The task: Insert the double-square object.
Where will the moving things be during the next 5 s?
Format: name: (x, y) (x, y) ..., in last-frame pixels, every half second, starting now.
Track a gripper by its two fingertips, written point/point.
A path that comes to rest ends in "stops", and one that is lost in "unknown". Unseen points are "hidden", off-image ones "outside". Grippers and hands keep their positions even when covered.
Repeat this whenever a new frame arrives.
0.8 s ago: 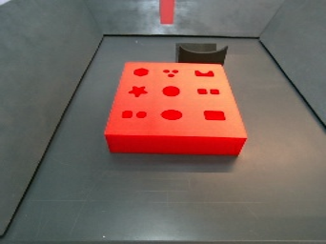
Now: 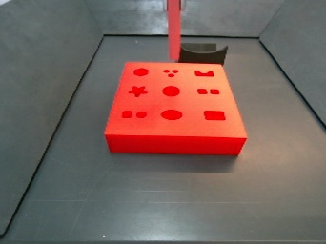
red double-square peg: (174, 27) (184, 45) (190, 50) (194, 52) (201, 54) (216, 52) (227, 50) (222, 58) (218, 64) (213, 66) (219, 64)
gripper: (186, 7)/(161, 8) (196, 36)/(173, 34) (208, 46)/(187, 43) (207, 48)/(189, 42) (207, 47)/(195, 40) (221, 46)/(211, 38) (232, 44)/(224, 35) (222, 55)/(220, 45) (218, 62)/(217, 52) (214, 63)/(213, 53) (220, 61)/(218, 52)

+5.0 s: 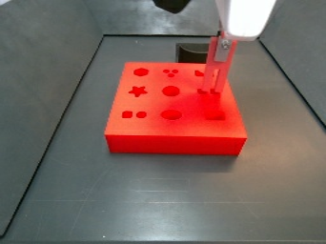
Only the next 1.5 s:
red double-square peg: (219, 64) (218, 65) (215, 67) (211, 83)
gripper: (220, 61)/(218, 52) (218, 62)/(215, 52) (218, 64)/(214, 54) (213, 84)/(210, 74)

